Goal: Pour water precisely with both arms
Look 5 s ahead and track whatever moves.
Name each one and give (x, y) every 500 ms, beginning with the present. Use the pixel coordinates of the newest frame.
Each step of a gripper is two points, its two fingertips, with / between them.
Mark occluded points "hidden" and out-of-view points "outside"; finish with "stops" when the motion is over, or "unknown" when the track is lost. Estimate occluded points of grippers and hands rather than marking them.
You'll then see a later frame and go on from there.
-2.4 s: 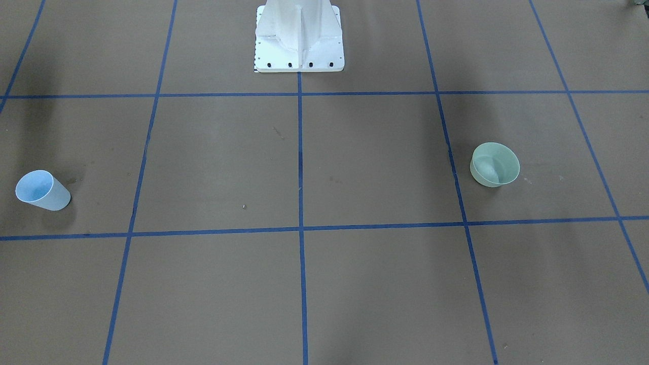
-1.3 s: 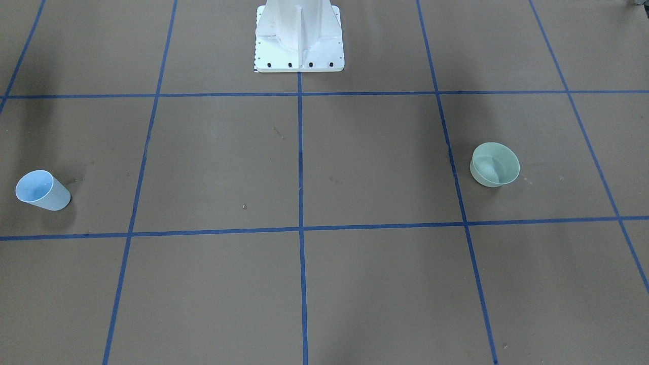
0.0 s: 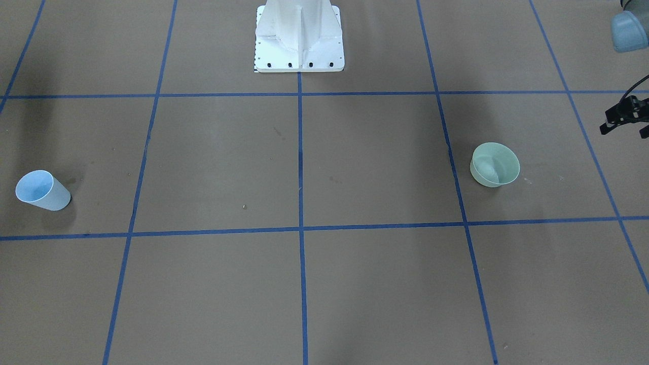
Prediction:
pale green bowl: (495, 164) (495, 164) (495, 164) (495, 164) (495, 164) (475, 161) (445, 157) (383, 156) (320, 155) (299, 155) (300, 156)
robot's left gripper: (640, 136)/(603, 132) (575, 151)/(541, 148) (546, 166)/(514, 164) (534, 166)/(504, 163) (522, 166)/(508, 165) (500, 159)/(500, 159) (440, 156)/(440, 156) (354, 150)/(353, 150) (322, 154)/(321, 154) stops

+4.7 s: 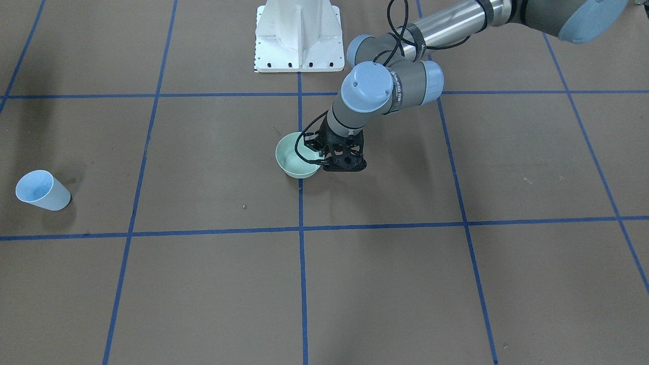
robot's left gripper: (322, 154)/(321, 154) (322, 154)/(321, 154) (335, 152)/(307, 150) (356, 150)/(323, 148) (371, 149)/(339, 147) stops
robot's right gripper: outside outside outside outside outside (38, 160)/(1, 180) (51, 154)/(16, 175) (56, 159)/(20, 177) (55, 166)/(20, 182) (62, 173)/(26, 189) (66, 178)/(29, 194)

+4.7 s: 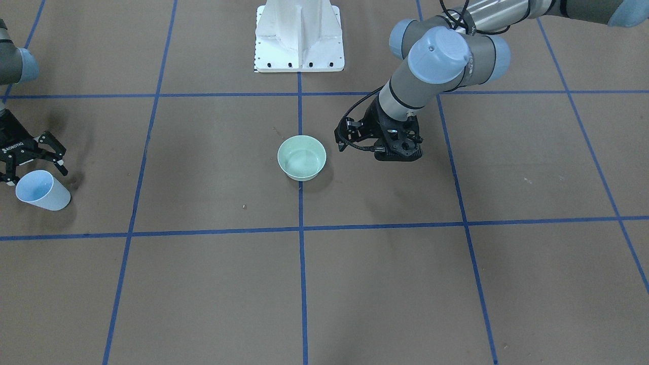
light blue cup: (43, 191) (43, 191) (41, 192) (40, 193) (40, 194) (41, 194) (41, 194) (72, 188) (124, 178) (175, 168) (220, 151)
robot's left gripper: (374, 149)/(341, 148) (374, 149)/(341, 148) (374, 149)/(341, 147) (374, 148)/(341, 147) (374, 148)/(341, 147) (374, 148)/(342, 147) (375, 148)/(342, 147) (374, 146)/(341, 144) (380, 146)/(347, 144) (419, 164)/(386, 163) (489, 188)/(455, 187)
robot's right gripper: (65, 175)/(28, 191) (66, 183)/(29, 199) (62, 188)/(26, 203) (60, 188)/(23, 204) (60, 188)/(23, 204) (63, 189)/(26, 205) (61, 190)/(27, 206) (67, 194)/(38, 208) (102, 198)/(71, 213) (187, 174)/(158, 188) (256, 136)/(232, 149)

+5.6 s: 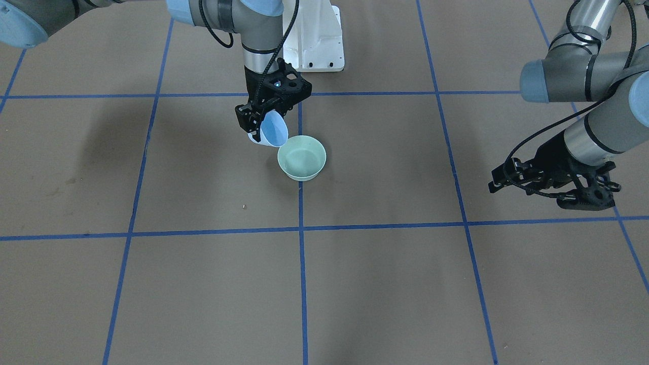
light blue cup: (269, 129) (278, 130) (277, 132) (274, 134) (272, 135) (273, 131) (274, 127) (224, 140) (147, 164) (77, 186) (69, 179)
robot's left gripper: (524, 192)/(491, 189) (527, 191)/(493, 188) (528, 190)/(495, 188) (528, 189)/(495, 187) (528, 189)/(495, 187) (528, 189)/(495, 187) (528, 189)/(495, 187) (539, 190)/(504, 189) (556, 187)/(522, 188) (590, 185)/(553, 184) (600, 184)/(562, 183)
robot's right gripper: (278, 128)/(257, 140) (286, 128)/(268, 140) (285, 129)/(269, 142) (280, 131)/(266, 144) (278, 131)/(266, 145) (281, 129)/(269, 142) (283, 127)/(265, 137) (267, 133)/(242, 142) (194, 165)/(161, 172) (93, 188)/(60, 196) (31, 182)/(1, 192)

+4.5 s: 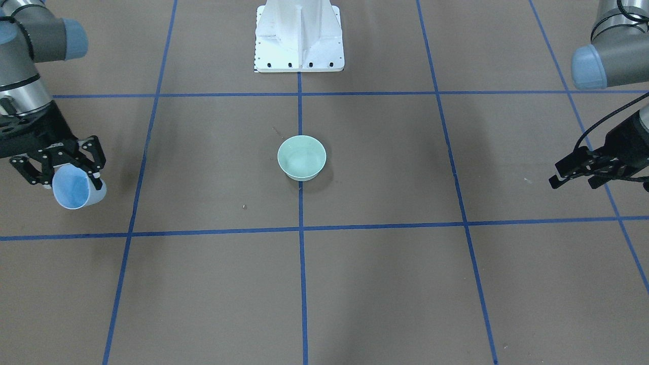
light blue cup: (78, 187) (69, 180) (61, 173) (52, 167) (49, 165) (47, 164) (44, 162) stops
robot's left gripper: (587, 186)/(551, 185) (600, 184)/(562, 183) (600, 184)/(563, 182) (601, 184)/(564, 182) (602, 184)/(564, 182) (602, 184)/(565, 182) (602, 184)/(565, 183) (602, 184)/(565, 183) (601, 182)/(564, 181) (510, 160)/(475, 159) (404, 139)/(369, 138)
robot's right gripper: (103, 187)/(70, 195) (35, 183)/(5, 192) (40, 171)/(12, 184) (68, 165)/(42, 179) (65, 163)/(38, 176) (63, 162)/(36, 175) (62, 156)/(26, 173) (51, 145)/(13, 162) (40, 130)/(4, 147) (22, 123)/outside outside

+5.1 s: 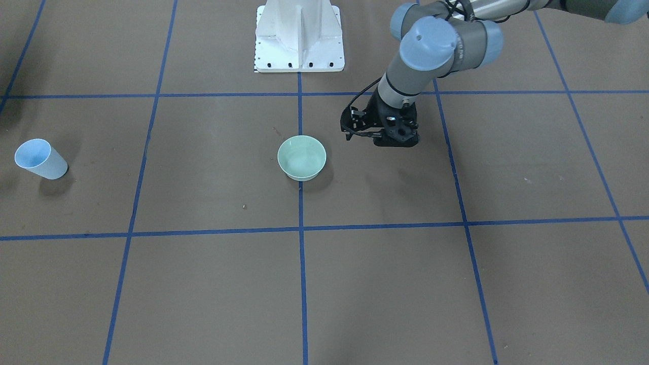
pale green bowl: (301, 158) (301, 158) (301, 158) (301, 157) (342, 153) (402, 149) (469, 144) (520, 143) (533, 147) (535, 149) (538, 151)
robot's left gripper: (383, 139)/(349, 137) (342, 148)/(310, 148) (332, 153)/(312, 153) (325, 154)/(320, 154) (332, 153)/(331, 153) (411, 148)/(410, 148) (511, 146)/(511, 146) (541, 145)/(540, 145) (556, 149)/(555, 149) (560, 151)/(559, 151) (564, 151)/(555, 151)

